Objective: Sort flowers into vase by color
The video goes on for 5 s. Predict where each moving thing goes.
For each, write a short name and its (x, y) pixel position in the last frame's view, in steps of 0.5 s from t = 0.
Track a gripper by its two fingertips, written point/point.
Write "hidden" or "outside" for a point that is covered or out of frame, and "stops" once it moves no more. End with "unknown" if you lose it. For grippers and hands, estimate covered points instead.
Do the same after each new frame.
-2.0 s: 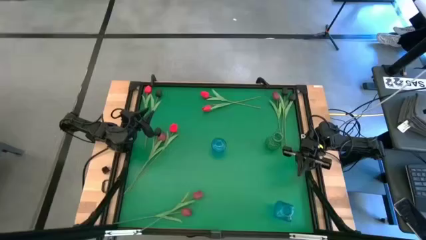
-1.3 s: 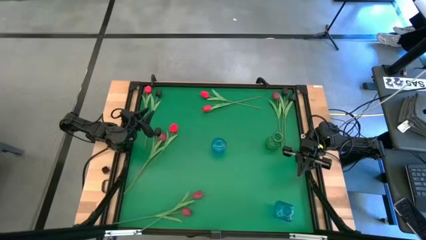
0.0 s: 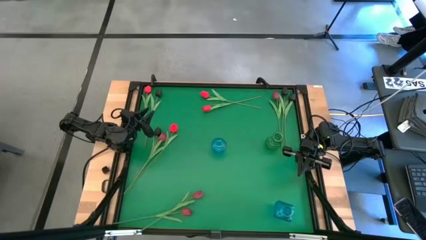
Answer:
robot's left gripper: (149, 108)/(154, 111) (149, 108)/(154, 111) (149, 108)/(154, 111) (149, 108)/(154, 111) (149, 108)/(154, 111) (154, 110)/(157, 112) (162, 134)/(160, 141) (163, 136)/(162, 143) stops
robot's right gripper: (298, 176)/(298, 176) (298, 176)/(298, 176) (298, 176)/(298, 176) (272, 138)/(272, 138) (278, 116)/(278, 116) (285, 109)/(285, 109) (283, 102)/(283, 102) (246, 102)/(247, 101) (228, 106)/(231, 100) (224, 107)/(226, 102) (224, 108)/(226, 102)

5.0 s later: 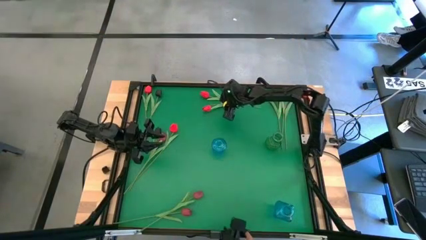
red tulip: (224, 105) (224, 105) (224, 107) (214, 109) (205, 111) (203, 114) (212, 117) (212, 117) (212, 119) (209, 126) (208, 128)
robot's right gripper: (224, 108)/(226, 102) (222, 107)/(224, 102) (222, 107)/(222, 106) (211, 103)/(212, 103) (201, 110)/(201, 109) (201, 113)/(201, 112) (211, 120)/(211, 120) (211, 120)/(211, 120) (210, 122)/(210, 122) (210, 128)/(210, 126) (208, 137)/(211, 128)

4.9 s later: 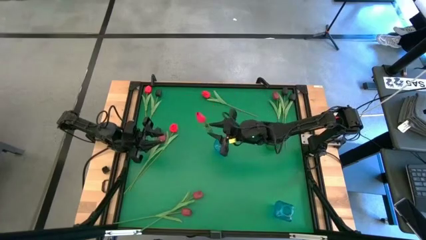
red tulip: (222, 101) (222, 101) (222, 101) (222, 101) (222, 101) (220, 90) (217, 79) (216, 78) (219, 108) (222, 113) (223, 117)
robot's right gripper: (207, 133)/(209, 125) (219, 140)/(222, 129) (240, 116)/(245, 108) (227, 104)/(233, 99) (225, 105)/(229, 100) (227, 105)/(228, 104) (223, 86)/(223, 86) (220, 84)/(220, 84) (222, 118)/(222, 118) (222, 122)/(222, 122) (220, 125)/(221, 124)

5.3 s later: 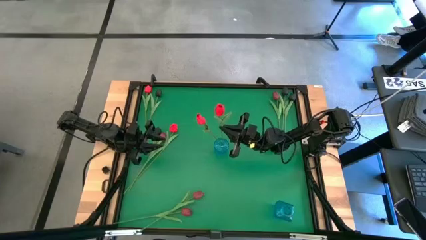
red tulip: (221, 120) (215, 126) stops
red tulip: (160, 148) (160, 148) (160, 148) (160, 148) (160, 148) (160, 148) (160, 148) (162, 153) (166, 161) (181, 161) (192, 158)
robot's left gripper: (165, 140)/(162, 146) (166, 141)/(164, 147) (167, 141)/(166, 147) (174, 140)/(174, 145) (175, 133)/(179, 137) (172, 132)/(177, 135) (173, 133)/(174, 134) (185, 135)/(185, 135) (174, 160)/(174, 160) (185, 159)/(185, 159) (197, 162)/(197, 162)
robot's right gripper: (219, 126)/(219, 126) (216, 130)/(217, 130) (217, 132)/(220, 124) (234, 125)/(240, 115) (234, 124)/(240, 114) (233, 125)/(239, 115) (233, 125)/(239, 115) (232, 130)/(237, 119) (228, 164)/(230, 152) (200, 168)/(202, 156) (190, 171)/(190, 158)

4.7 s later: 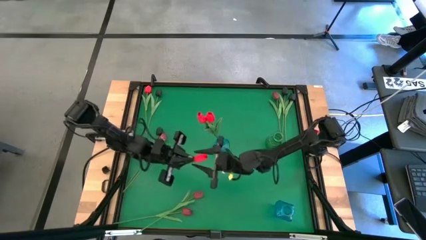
red tulip: (190, 159) (194, 158) (198, 157) (225, 155) (241, 143) (241, 128) (236, 129) (232, 126) (231, 123) stops
robot's left gripper: (195, 160)/(195, 160) (198, 160)/(198, 160) (199, 156)/(199, 157) (179, 146)/(180, 152) (177, 137)/(180, 142) (179, 135)/(181, 139) (179, 135)/(181, 140) (180, 128)/(183, 132) (161, 108)/(167, 110) (145, 102)/(152, 102) (141, 104)/(146, 104)
robot's right gripper: (192, 165)/(194, 153) (190, 167)/(190, 158) (190, 158)/(190, 157) (223, 160)/(223, 159) (232, 140)/(232, 140) (237, 129)/(237, 128) (233, 130)/(233, 130) (229, 128)/(231, 125) (235, 135)/(241, 122) (238, 145)/(243, 130) (243, 149)/(248, 135)

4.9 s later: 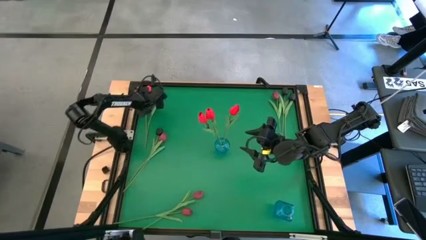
red tulip: (146, 107) (153, 110) (160, 113) (157, 109) (159, 98) (166, 131) (174, 158) (186, 158) (197, 151) (218, 152) (230, 136)
black tulip: (153, 109) (159, 112) (164, 115) (168, 116) stops
robot's left gripper: (140, 102)/(145, 102) (151, 106)/(155, 105) (161, 110)/(165, 110) (161, 106)/(161, 107) (162, 97)/(162, 97) (173, 140)/(173, 140) (184, 164)/(183, 164) (193, 156)/(193, 156) (197, 153)/(197, 154) (186, 160)/(186, 168) (186, 164)/(185, 172)
robot's right gripper: (241, 148)/(247, 133) (244, 149)/(250, 135) (244, 147)/(250, 133) (246, 147)/(252, 132) (246, 149)/(251, 132) (228, 172)/(230, 153) (202, 168)/(204, 150) (190, 160)/(190, 144) (189, 151)/(190, 150) (213, 159)/(213, 158) (223, 132)/(224, 132)

